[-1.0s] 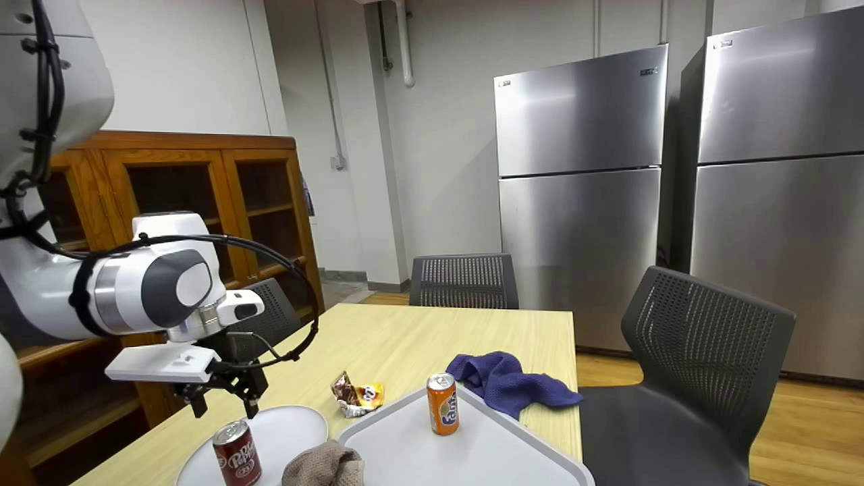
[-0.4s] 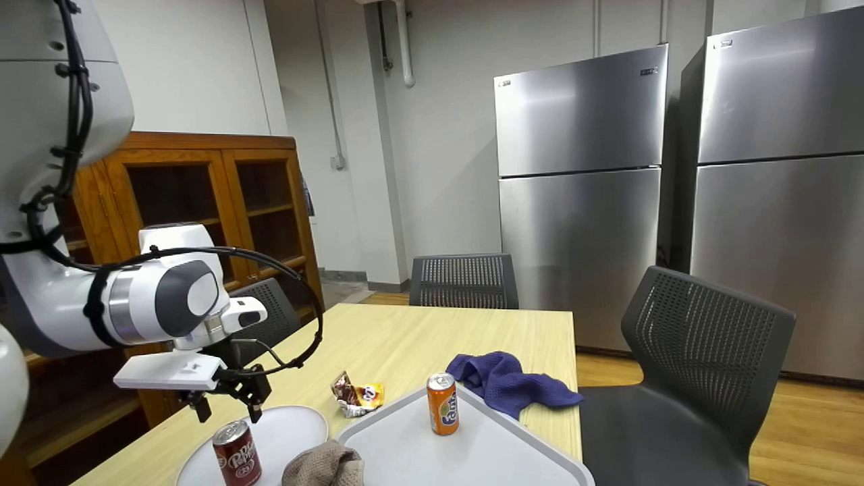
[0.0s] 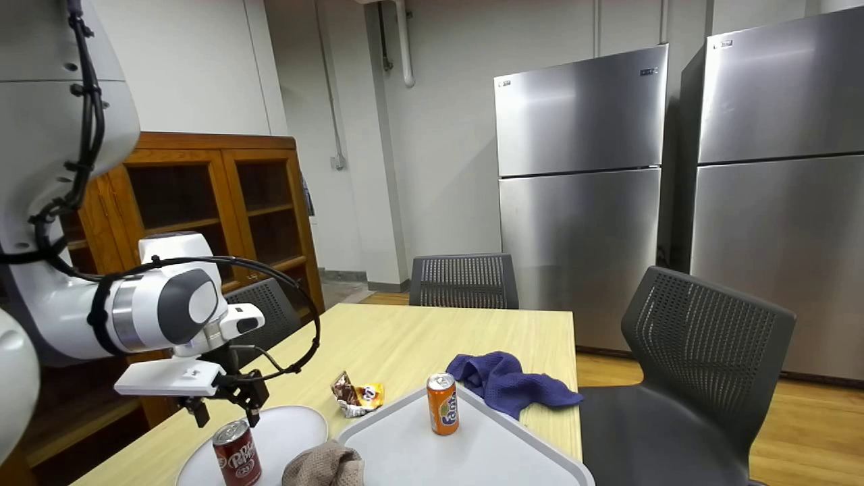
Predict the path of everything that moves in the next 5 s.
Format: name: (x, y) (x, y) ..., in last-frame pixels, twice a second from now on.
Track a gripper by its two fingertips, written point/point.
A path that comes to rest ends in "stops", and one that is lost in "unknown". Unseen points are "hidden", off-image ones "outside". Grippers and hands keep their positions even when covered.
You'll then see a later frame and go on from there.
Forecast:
dark red Dr Pepper can: (238, 455) (238, 455) (237, 455) (236, 456) (235, 456) (234, 443) (255, 404) (285, 387) (317, 380) (346, 381) (367, 398)
gripper: (255, 420)/(207, 422) (256, 430)/(208, 434) (256, 438)/(208, 442) (258, 440)/(210, 443) (251, 443)/(219, 445) (249, 434)/(217, 435) (268, 392)/(239, 391) (300, 371)/(273, 368) (333, 364)/(307, 360) (360, 371)/(335, 364) (390, 386)/(365, 376)

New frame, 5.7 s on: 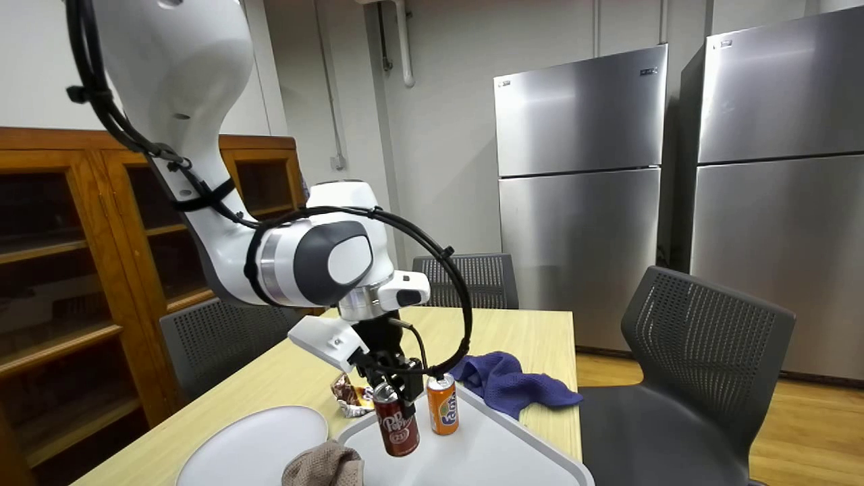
dark red Dr Pepper can: (396, 420) (400, 438) (402, 449) (404, 447) (406, 444) stops
gripper: (409, 413)/(384, 401) (412, 436)/(387, 422) (413, 445)/(391, 430) (414, 442)/(392, 427) (418, 439)/(393, 420) (412, 403)/(381, 382) (408, 371)/(375, 353) (397, 365)/(360, 352) (383, 364)/(340, 356) (366, 363)/(322, 358) (362, 362)/(317, 358)

